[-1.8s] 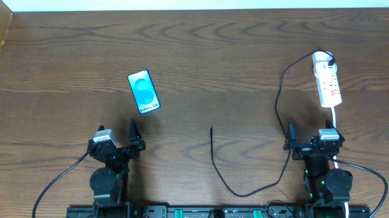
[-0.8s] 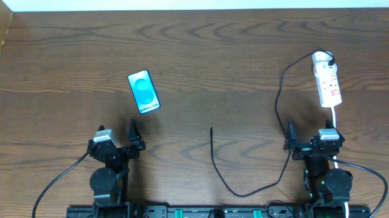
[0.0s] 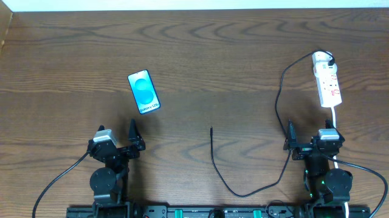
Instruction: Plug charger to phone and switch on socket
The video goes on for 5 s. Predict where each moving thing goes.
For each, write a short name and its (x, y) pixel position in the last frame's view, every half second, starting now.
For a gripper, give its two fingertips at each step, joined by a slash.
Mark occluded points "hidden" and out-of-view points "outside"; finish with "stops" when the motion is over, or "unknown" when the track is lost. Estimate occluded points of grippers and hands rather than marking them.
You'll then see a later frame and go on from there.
robot's left gripper: (102, 127)/(131, 122) (102, 127)/(131, 122) (102, 127)/(131, 122) (102, 127)/(131, 122) (102, 127)/(131, 122) (102, 127)/(131, 122) (105, 127)/(134, 123) (98, 119)/(130, 113) (105, 94)/(134, 87) (118, 86)/(142, 80) (111, 80)/(139, 72)

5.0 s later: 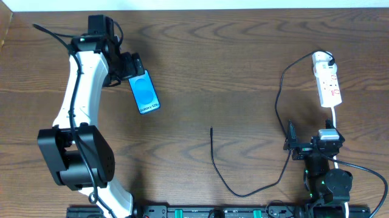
robot's left gripper: (111, 80)/(139, 72) (122, 86)/(149, 78) (131, 94)/(156, 86) (131, 94)/(156, 85) (128, 94)/(153, 85) (131, 93)/(156, 85) (130, 94)/(154, 84) (130, 97)/(154, 87) stops

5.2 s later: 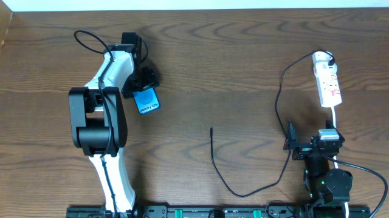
blue-screen smartphone: (144, 91) (143, 91) (143, 91) (143, 91) (143, 91) (147, 89) (165, 83) (185, 75) (189, 72) (189, 70) (189, 68)
robot's left gripper: (132, 96)/(152, 88) (133, 95)/(150, 89) (133, 95)/(150, 89) (133, 95)/(150, 89) (133, 95)/(150, 89) (135, 92)/(152, 85) (160, 85)/(174, 74) (181, 82)/(188, 63) (188, 79)/(190, 56) (187, 78)/(188, 54) (187, 77)/(188, 53)

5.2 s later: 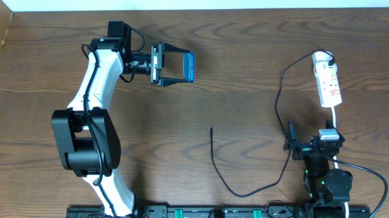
blue-screen smartphone: (188, 67) (188, 67) (188, 67) (188, 67) (188, 67) (188, 67) (188, 64) (188, 60) (187, 56) stops
robot's left gripper: (187, 77)/(188, 53) (187, 77)/(188, 53) (187, 77)/(188, 53) (187, 77)/(188, 53) (187, 77)/(188, 53) (187, 77)/(188, 53) (186, 79)/(188, 55) (184, 68)/(188, 47) (184, 61)/(188, 40) stops
robot's right gripper: (290, 122)/(325, 121) (290, 122)/(325, 121) (290, 122)/(325, 121) (290, 122)/(325, 121) (290, 122)/(325, 121) (290, 122)/(325, 121) (290, 122)/(325, 121) (290, 122)/(325, 121) (290, 122)/(325, 120) (296, 116)/(333, 114) (298, 94)/(339, 86)

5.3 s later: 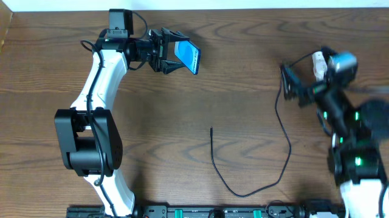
blue-screen smartphone: (187, 56) (187, 56) (187, 56) (186, 56) (198, 60) (207, 63) (218, 67) (223, 70) (224, 71) (229, 68) (260, 50)
robot's left gripper: (184, 61)/(188, 40) (184, 61)/(188, 40) (184, 61)/(188, 40) (181, 61)/(186, 41) (194, 66)/(201, 47) (202, 69)/(209, 50) (215, 75)/(223, 56) (218, 77)/(227, 58) (218, 77)/(227, 58) (220, 67)/(223, 61) (212, 54)/(217, 37)
robot's right gripper: (283, 62)/(320, 47) (257, 53)/(280, 39) (248, 49)/(264, 47) (218, 61)/(233, 60) (213, 69)/(229, 67) (207, 75)/(226, 73) (211, 72)/(230, 71) (213, 72)/(224, 72) (218, 73)/(222, 73) (222, 75)/(222, 75) (261, 52)/(261, 52)

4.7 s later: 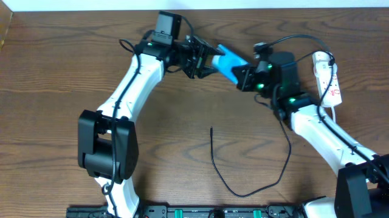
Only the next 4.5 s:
blue-screen smartphone: (233, 65) (259, 45) (249, 35) (230, 37) (228, 36) (227, 36) (226, 37) stops
robot's left gripper: (218, 67)/(224, 53) (209, 50)/(216, 26) (210, 31)/(216, 7) (218, 34)/(226, 10) (217, 35)/(225, 8) (219, 31)/(223, 12) (220, 27)/(222, 17) (220, 26)/(222, 18) (220, 24)/(221, 20) (221, 23)/(221, 22)
robot's right gripper: (235, 68)/(235, 68) (263, 42)/(263, 42) (252, 38)/(252, 38) (232, 39)/(232, 39) (229, 39)/(229, 39) (229, 38)/(229, 38) (227, 39)/(227, 39) (226, 40)/(226, 40) (224, 40)/(224, 40) (227, 31)/(221, 47)

